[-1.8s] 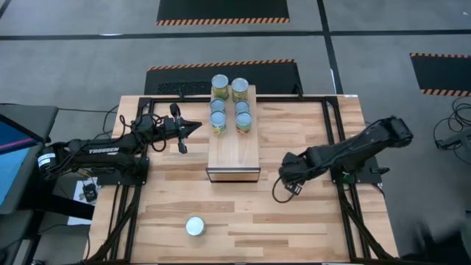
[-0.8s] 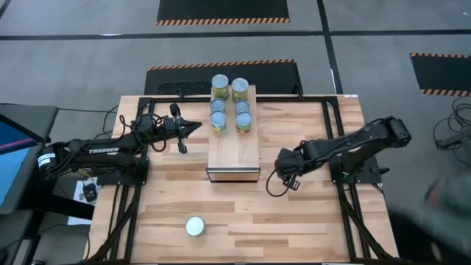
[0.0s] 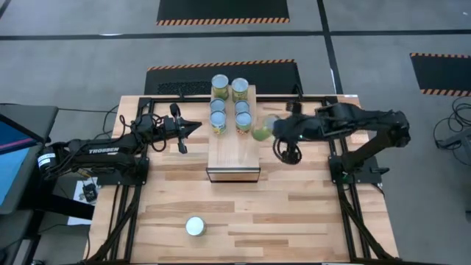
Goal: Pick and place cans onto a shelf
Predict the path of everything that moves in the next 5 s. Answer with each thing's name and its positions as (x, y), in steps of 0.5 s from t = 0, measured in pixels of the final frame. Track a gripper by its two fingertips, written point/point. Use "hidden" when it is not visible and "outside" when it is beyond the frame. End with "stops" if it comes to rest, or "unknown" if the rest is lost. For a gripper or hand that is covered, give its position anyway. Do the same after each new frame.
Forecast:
green can with white lid: (265, 128) (249, 138) (247, 143) (247, 141) (247, 139) stops
robot's left gripper: (202, 123)/(202, 124) (202, 123)/(202, 124) (202, 123)/(202, 124) (202, 123)/(202, 124) (202, 123)/(202, 124) (202, 124)/(202, 124) (202, 124)/(202, 124) (202, 124)/(202, 124) (202, 124)/(202, 124) (204, 125)/(204, 125) (198, 147)/(198, 147)
robot's right gripper: (274, 134)/(275, 133) (254, 138)/(254, 138) (254, 146)/(254, 145) (253, 144)/(252, 142) (249, 143)/(248, 140) (259, 147)/(259, 146) (257, 151)/(257, 150) (253, 145)/(253, 145) (261, 152)/(261, 152) (268, 148)/(268, 148) (270, 149)/(270, 148)

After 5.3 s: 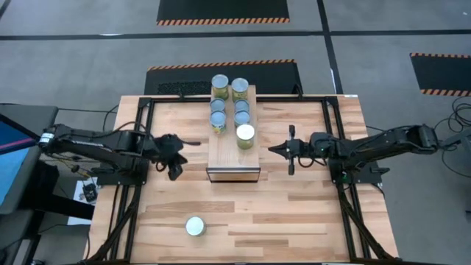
green can with white lid: (196, 226) (196, 226) (196, 226) (196, 226) (197, 227) (198, 229) (198, 229) (198, 229) (199, 221) (203, 186) (210, 150)
robot's left gripper: (187, 160)/(188, 161) (185, 181)/(186, 185) (186, 194)/(187, 200) (191, 209)/(193, 216) (191, 209)/(192, 216) (192, 212)/(193, 216) (193, 215)/(194, 221) (195, 217)/(196, 223) (194, 215)/(194, 215) (193, 186)/(193, 186) (199, 131)/(199, 131)

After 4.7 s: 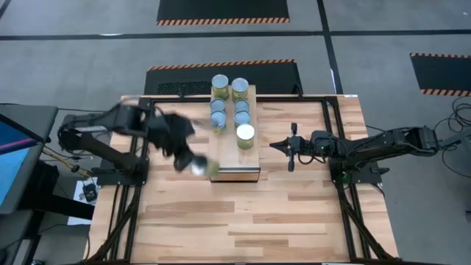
green can with white lid: (205, 166) (214, 140) (216, 138) (218, 138) stops
robot's left gripper: (195, 159)/(195, 159) (205, 131)/(205, 131) (207, 129)/(207, 129) (209, 127)/(211, 128) (205, 127)/(208, 129) (205, 148)/(205, 148) (211, 149)/(211, 149) (214, 144)/(214, 144) (205, 143)/(205, 143) (191, 137)/(191, 137) (184, 135)/(184, 135)
robot's right gripper: (270, 145)/(270, 145) (270, 145)/(270, 145) (270, 145)/(270, 145) (270, 146)/(270, 146) (270, 146)/(270, 146) (270, 146)/(270, 146) (270, 146)/(270, 145) (270, 146)/(270, 146) (270, 145)/(270, 144) (278, 137)/(278, 137) (281, 130)/(281, 129)

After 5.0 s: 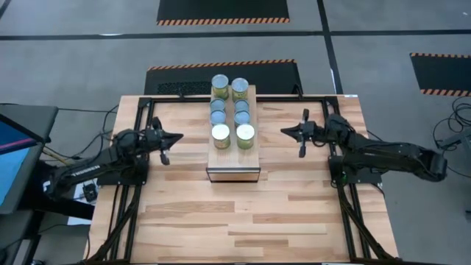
robot's right gripper: (281, 130)/(281, 129) (292, 129)/(292, 129) (299, 128)/(299, 128) (297, 133)/(297, 133) stops

